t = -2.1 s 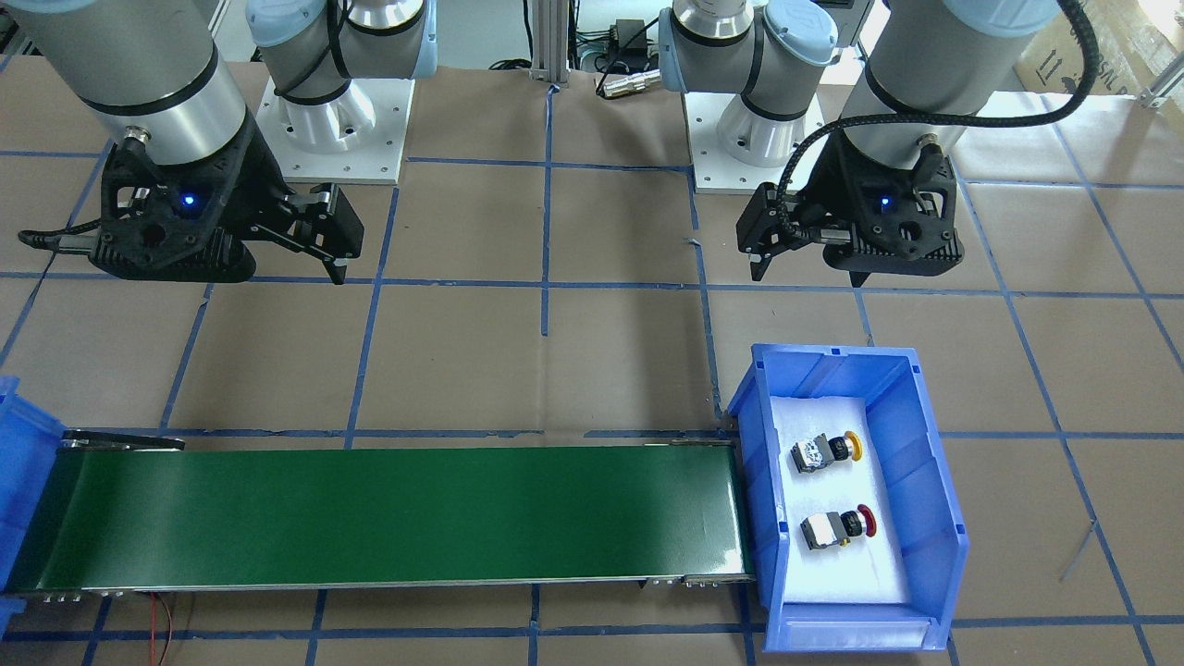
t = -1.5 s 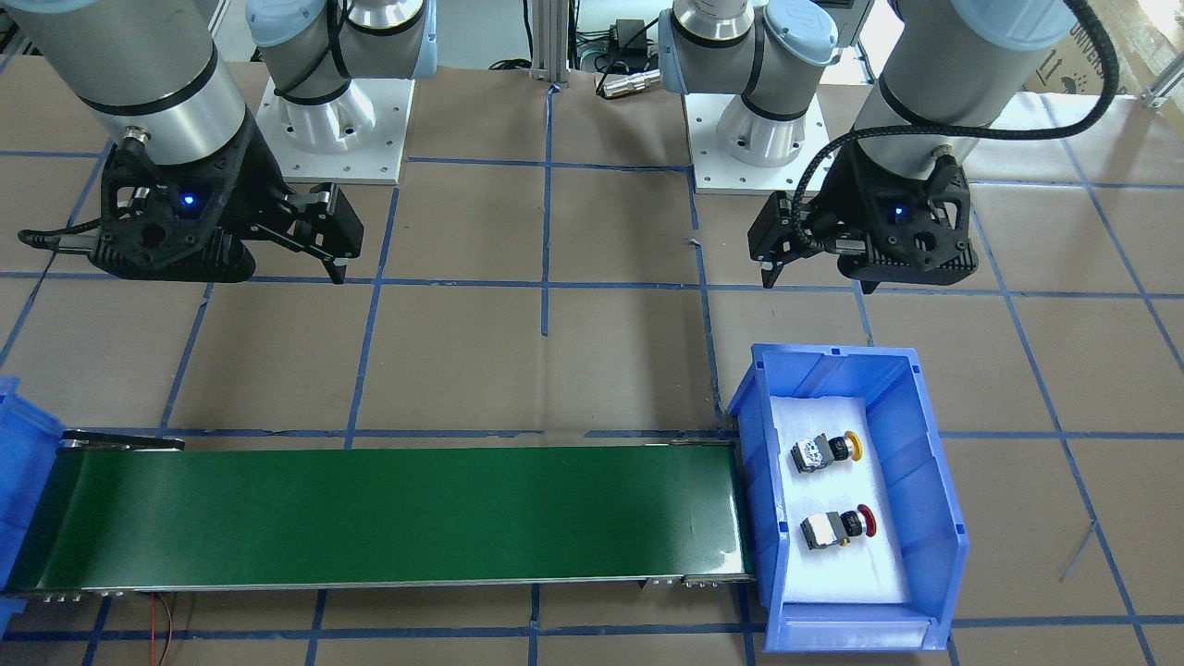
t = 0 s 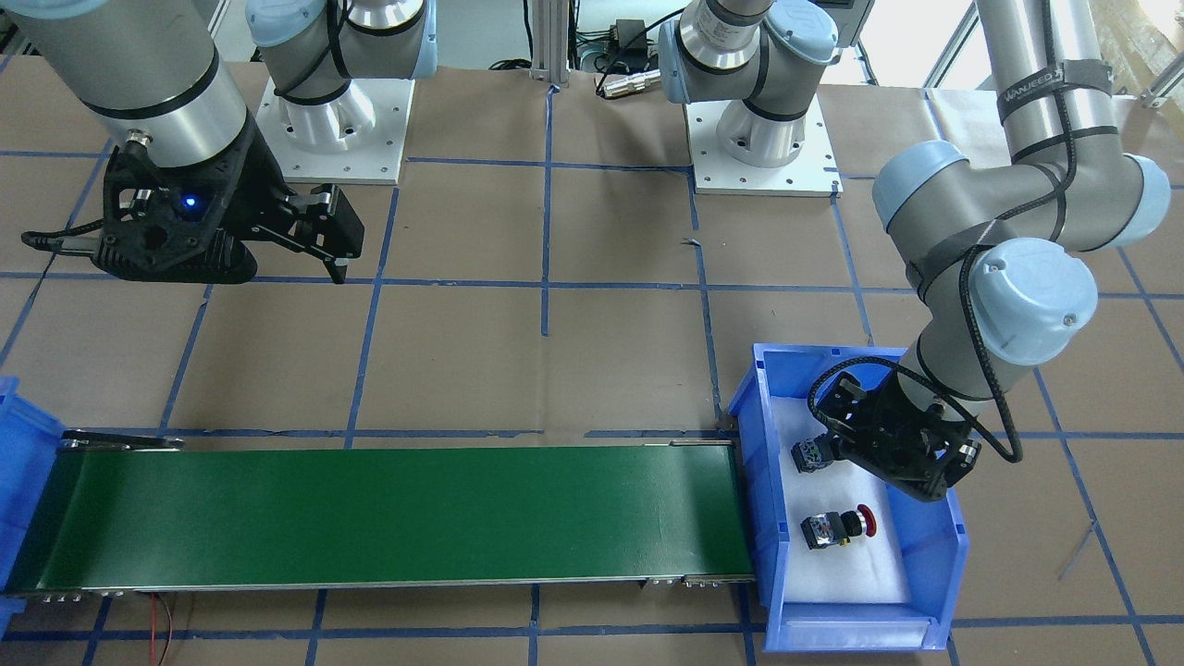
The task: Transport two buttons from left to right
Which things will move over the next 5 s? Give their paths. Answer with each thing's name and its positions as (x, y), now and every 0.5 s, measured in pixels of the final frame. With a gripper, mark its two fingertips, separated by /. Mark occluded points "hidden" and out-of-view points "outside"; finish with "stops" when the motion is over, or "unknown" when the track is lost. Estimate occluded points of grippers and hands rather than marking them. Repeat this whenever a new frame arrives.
yellow-capped push button: (827, 451) (827, 451) hidden hidden hidden hidden hidden hidden hidden (618, 498) (611, 498)
robot's left gripper: (897, 473)/(828, 434) (865, 466)/(809, 423) (847, 474)/(796, 432) (839, 475)/(808, 450) (877, 498)/(844, 479) (799, 500)/(760, 493) (670, 492)/(634, 495) (652, 500)/(618, 506) (681, 499)/(621, 509) (819, 477)/(736, 473) (886, 497)/(811, 453)

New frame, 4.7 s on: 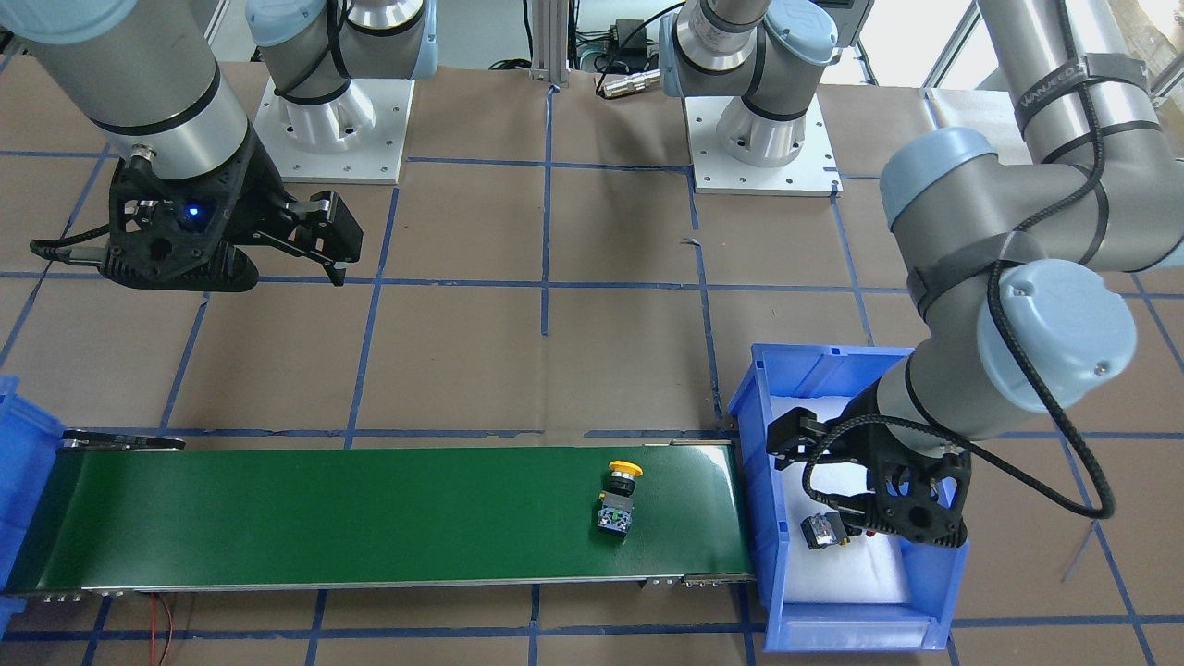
yellow-capped push button: (618, 498) (607, 498) (596, 499) (586, 499) (576, 499) (566, 499) (555, 499) (544, 500) (529, 501) (517, 501) (505, 501)
red-capped push button: (838, 527) hidden hidden hidden hidden hidden hidden hidden hidden hidden (677, 496)
robot's left gripper: (856, 479)/(774, 462) (892, 507)/(826, 453) (870, 549)/(825, 481) (843, 561)/(806, 494) (837, 548)/(817, 513) (884, 511)/(852, 489) (838, 488)/(800, 481) (737, 490)/(701, 488) (714, 525)/(680, 524) (713, 507)/(674, 506) (736, 490)/(660, 487)

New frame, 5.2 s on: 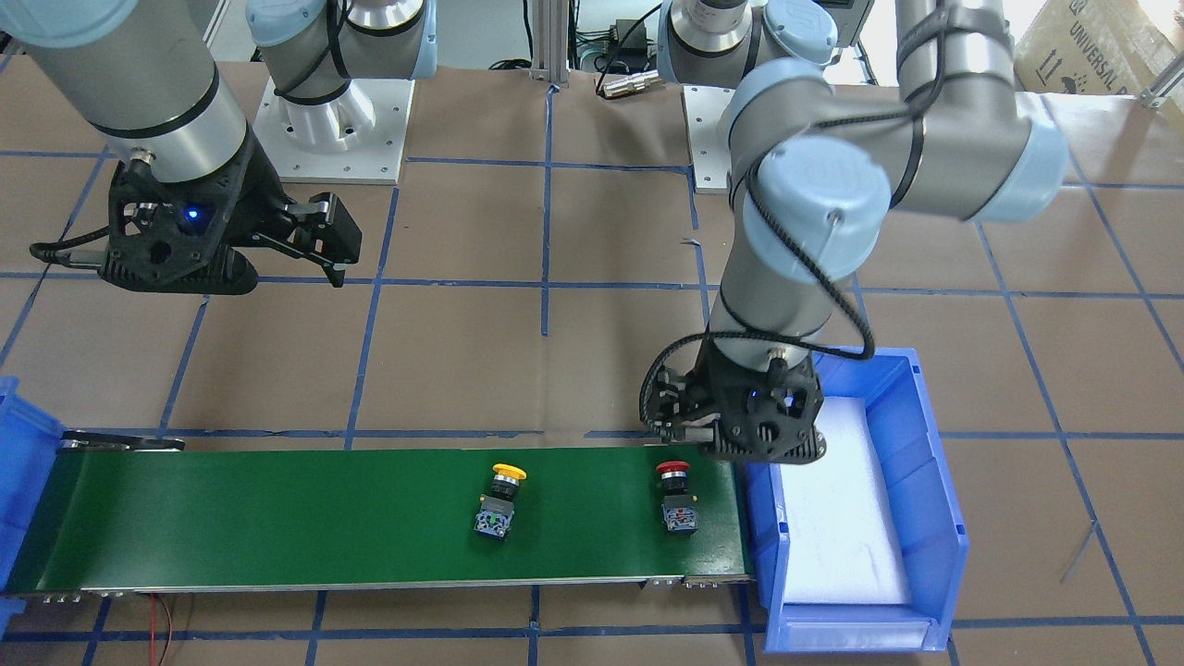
yellow-capped push button: (500, 501) (487, 501) (475, 501) (463, 501) (452, 501) (439, 502) (425, 502) (411, 503) (399, 503) (386, 503) (374, 503)
red-capped push button: (677, 496) (665, 497) (652, 498) (642, 498) (631, 498) (619, 498) (606, 498) (592, 498) (580, 498) (568, 498) (555, 498)
robot's left gripper: (753, 444)/(667, 440) (789, 326)/(699, 321) (796, 313)/(708, 307) (800, 310)/(711, 304) stops
robot's right gripper: (339, 279)/(239, 278) (339, 279)/(239, 277) (339, 279)/(239, 277) (339, 280)/(239, 278) (335, 280)/(236, 278) (328, 284)/(230, 281) (305, 300)/(207, 295) (293, 358)/(194, 354) (315, 475)/(222, 473) (359, 524)/(274, 526) (387, 515)/(303, 516)

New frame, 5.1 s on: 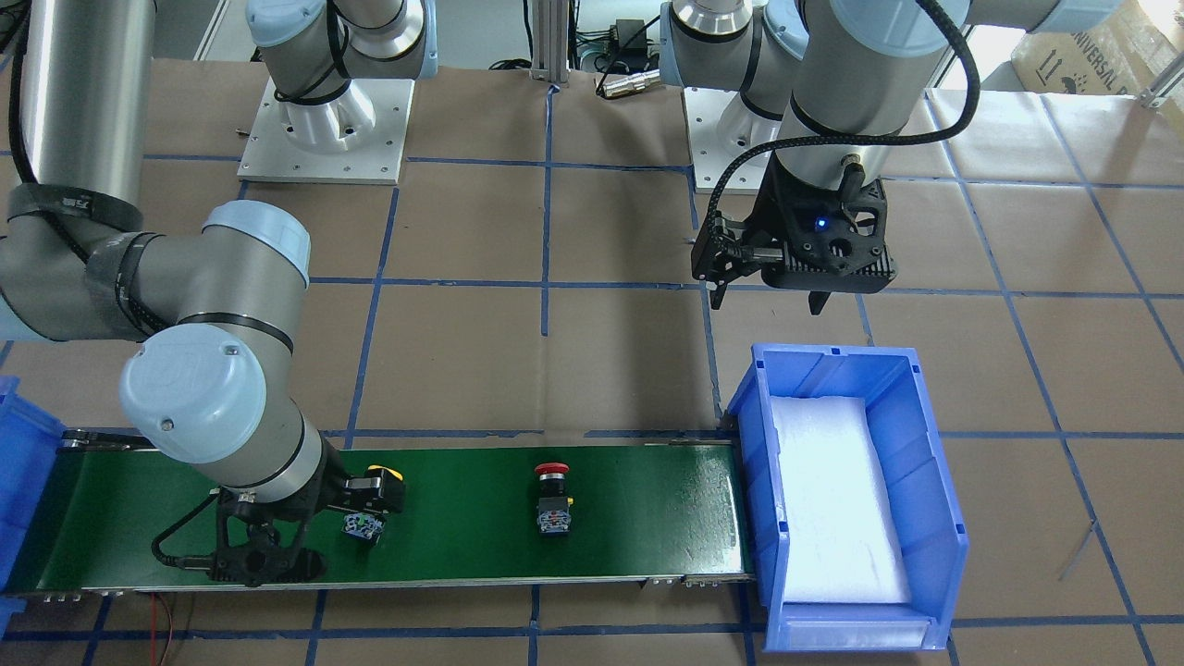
yellow-capped push button: (372, 503) (360, 503) (348, 503) (338, 504) (288, 502) (182, 494) hidden hidden hidden hidden hidden
red-capped push button: (553, 498) (540, 498) (528, 499) (516, 499) (504, 499) (493, 499) (482, 499) (472, 499) (457, 501) (446, 501) (435, 501)
robot's right gripper: (386, 513)/(303, 513) (383, 515)/(303, 514) (382, 517)/(303, 513) (369, 512)/(307, 509) (328, 511)/(293, 511) (226, 502)/(183, 506) (27, 469)/outside outside outside outside outside

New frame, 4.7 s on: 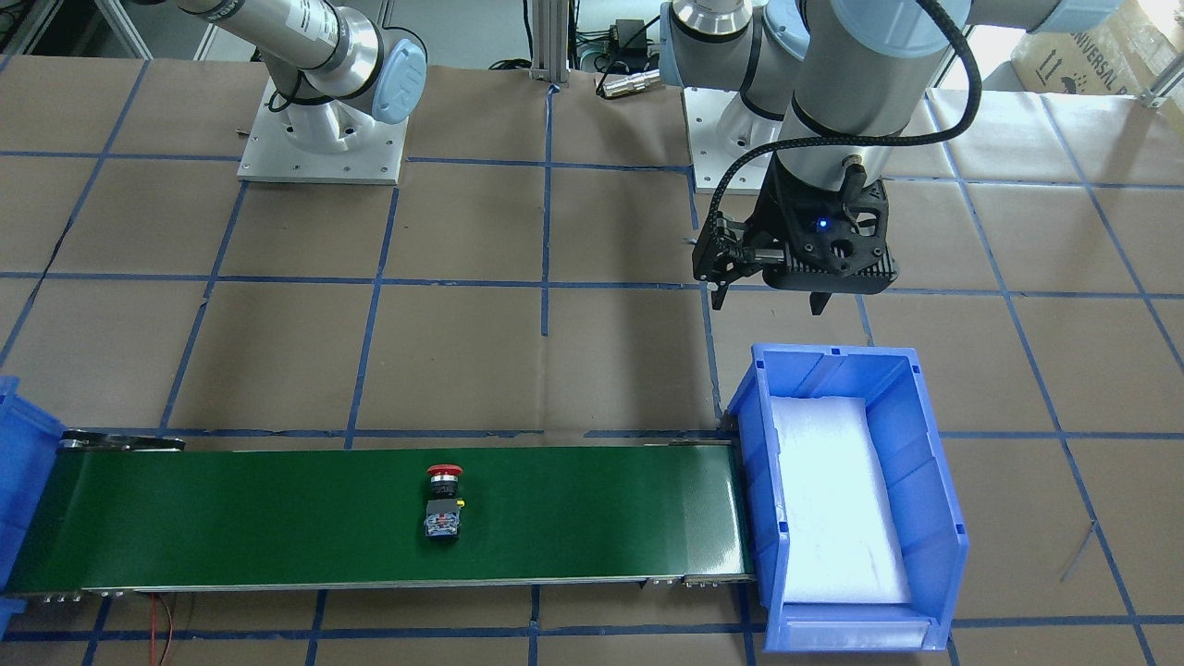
red-capped push button: (442, 501) (432, 501) (421, 501) (410, 502) (398, 502) (385, 503) (374, 503) (363, 503) (352, 503) (282, 499) (192, 494)
robot's right gripper: outside outside outside (155, 487)/(35, 518) (286, 478)/(186, 496) (354, 499)/(265, 510) (376, 521)/(290, 525) (382, 527)/(300, 530) (383, 524)/(313, 525) (353, 522)/(317, 522) (279, 520)/(237, 521)

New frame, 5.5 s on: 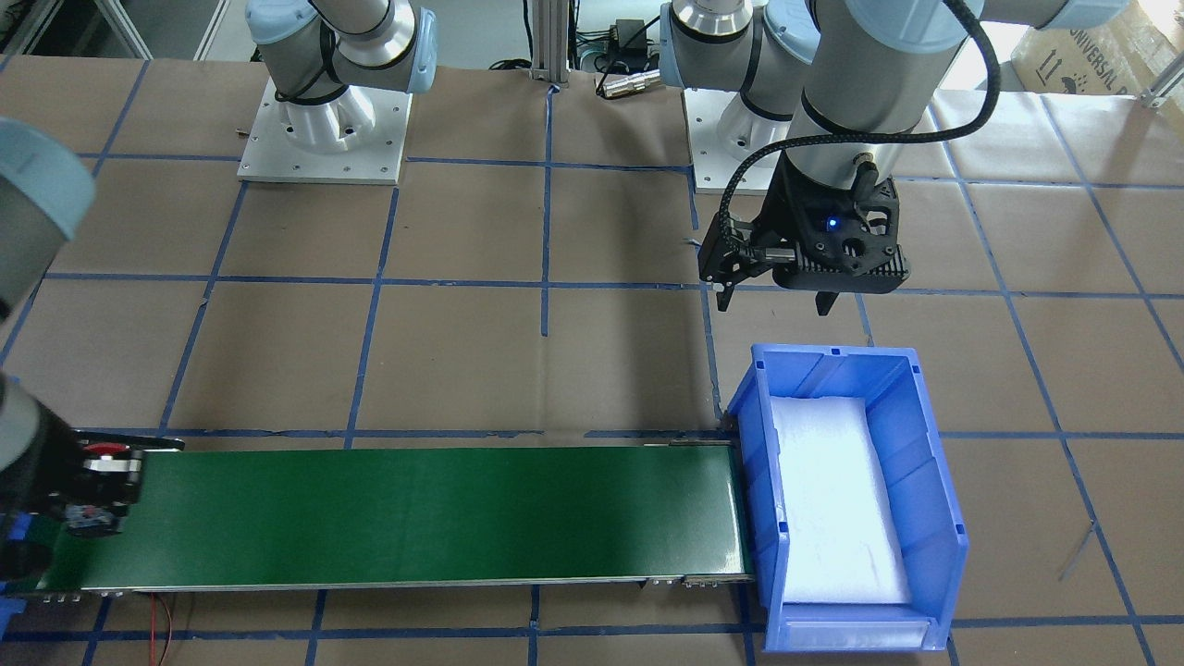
robot's right gripper: (74, 507)/(24, 513) outside outside outside outside outside outside outside outside outside (165, 380)/(48, 389)

